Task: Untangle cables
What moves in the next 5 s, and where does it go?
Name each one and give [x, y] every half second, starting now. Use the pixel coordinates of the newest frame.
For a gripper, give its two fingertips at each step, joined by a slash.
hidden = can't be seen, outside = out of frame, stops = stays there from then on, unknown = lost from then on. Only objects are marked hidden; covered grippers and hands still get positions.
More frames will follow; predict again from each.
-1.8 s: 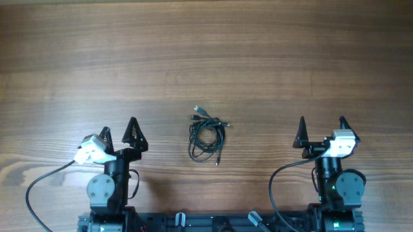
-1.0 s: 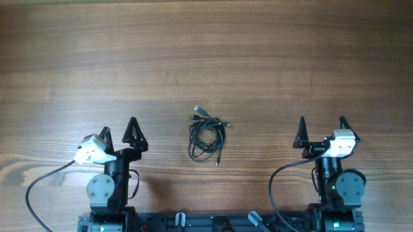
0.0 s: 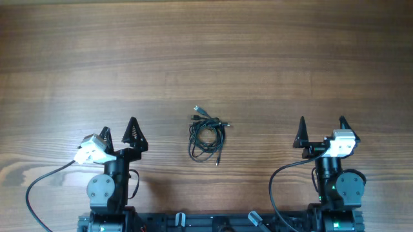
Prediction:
black tangled cable bundle: [207, 135] [207, 135] [207, 135] [207, 135] [207, 135] [207, 135] [207, 135] [207, 135] [207, 135] [207, 135] [209, 121]
robot's left gripper: [107, 127]/[132, 118] [107, 127]/[132, 118] [107, 127]/[132, 118] [107, 127]/[132, 118] [107, 128]/[133, 119] [108, 106]/[136, 93] [122, 98]/[154, 91] [128, 108]/[160, 102] [170, 125]/[198, 124] [180, 136]/[199, 136] [200, 117]/[200, 117]

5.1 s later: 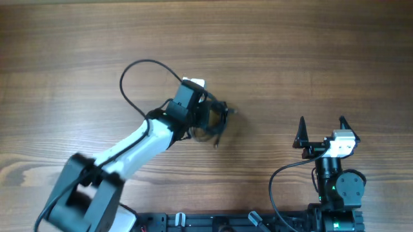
black tangled cable bundle: [210, 117] [234, 106] [243, 109] [253, 111] [256, 119] [256, 129] [269, 143] [257, 164] [258, 165] [248, 139] [243, 144]
robot's left gripper: [202, 109]/[202, 109] [220, 97]/[220, 97] [235, 107]/[235, 107] [242, 101]/[242, 102] [250, 112]/[250, 112] [251, 115]/[251, 115] [246, 105]/[251, 138] [260, 131]/[258, 154] [264, 154]/[264, 154] [249, 114]/[249, 114] [249, 127]/[249, 128]
robot's right gripper: [303, 117]/[340, 117] [304, 116]/[341, 116] [282, 135]/[318, 115] [278, 134]/[311, 109] [275, 144]/[290, 124] [278, 140]/[278, 140] [281, 135]/[281, 135] [269, 157]/[269, 157] [269, 157]/[270, 156] [275, 142]/[275, 142] [271, 147]/[287, 123]

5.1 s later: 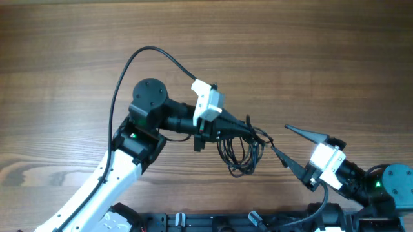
black tangled cable bundle: [242, 148] [251, 146] [257, 153] [257, 154] [256, 150] [251, 132] [253, 123] [261, 141] [277, 123] [280, 130] [283, 137]
robot's left gripper: [250, 132]/[250, 132] [261, 127]/[261, 127] [246, 91]/[246, 91] [252, 137]/[252, 138] [261, 137]/[261, 137] [265, 110]/[265, 110] [259, 96]/[259, 96] [273, 126]/[273, 126] [274, 125]/[274, 125] [256, 113]/[267, 132] [260, 133]/[282, 141]
robot's right gripper: [272, 145]/[285, 126] [276, 140]/[276, 140] [277, 138]/[277, 138] [275, 141]/[275, 140] [275, 141]/[275, 140] [276, 137]/[277, 137] [269, 149]/[289, 120] [275, 129]/[298, 106] [307, 94]/[340, 93] [311, 96]/[346, 101] [317, 92]/[349, 105]

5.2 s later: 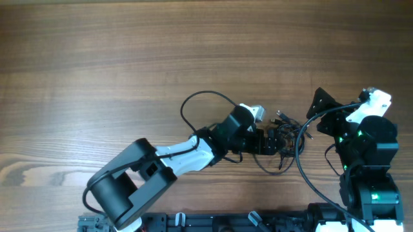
black tangled cable bundle: [284, 140] [284, 140] [284, 139] [284, 138] [285, 138] [275, 118] [263, 93] [248, 92] [251, 110] [254, 116] [251, 113]
robot's left gripper: [263, 142]/[285, 144] [273, 145]/[294, 148] [276, 136]/[276, 136] [253, 120]/[272, 121] [266, 139]/[289, 134] [281, 140]/[283, 140] [260, 94]/[260, 95] [242, 95]/[242, 95] [237, 116]/[237, 117] [241, 113]/[241, 113] [243, 120]/[243, 120]
robot's right gripper: [318, 90]/[350, 103] [317, 89]/[347, 103] [315, 94]/[346, 108] [308, 97]/[342, 105] [307, 98]/[341, 105] [307, 98]/[341, 105] [302, 102]/[335, 106] [284, 104]/[317, 97] [281, 98]/[314, 82] [268, 114]/[293, 92] [300, 92]/[334, 92]

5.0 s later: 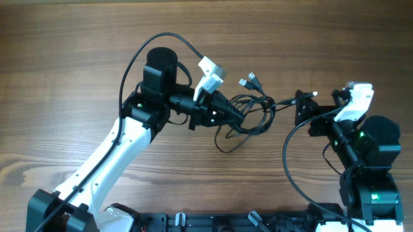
black tangled cable bundle: [251, 113] [246, 97] [251, 92] [262, 94] [264, 92] [259, 86] [249, 75] [234, 60] [242, 76] [250, 92] [255, 104]
robot's left gripper: [243, 120]/[243, 120] [231, 101]/[231, 102] [236, 89]/[236, 89] [252, 94]/[252, 94] [257, 94]/[257, 94] [248, 65]/[248, 65] [234, 46]/[235, 46] [227, 36]/[227, 36] [254, 88]/[254, 88] [268, 97]/[268, 97] [244, 89]/[244, 89]
robot's right gripper: [300, 92]/[334, 92] [318, 94]/[355, 101] [266, 119]/[287, 99] [273, 109]/[286, 97] [276, 102]/[276, 101] [267, 113]/[268, 113] [263, 129]/[263, 127] [271, 110]/[292, 100] [272, 101]/[291, 86] [271, 104]/[272, 103] [272, 94]/[272, 94]

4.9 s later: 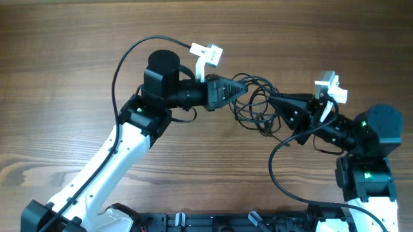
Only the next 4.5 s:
black tangled cable bundle: [257, 104] [246, 104] [247, 98] [266, 111] [266, 112] [261, 112] [260, 113] [259, 116] [257, 109] [263, 98]
robot's left gripper: [246, 87]/[246, 87] [237, 98]/[237, 98] [242, 85]/[242, 85] [261, 105]/[261, 105] [267, 116]/[267, 116] [270, 114]/[270, 114] [269, 104]/[269, 104] [272, 117]/[272, 117] [255, 89]/[255, 89] [239, 91]/[239, 91]
robot's right gripper: [271, 97]/[271, 97] [281, 83]/[291, 73] [264, 116]/[275, 95] [261, 126]/[270, 102] [267, 120]/[275, 99] [270, 115]/[273, 107] [263, 124]/[268, 110] [262, 123]/[266, 109] [266, 108]/[266, 107] [303, 74]/[303, 73]

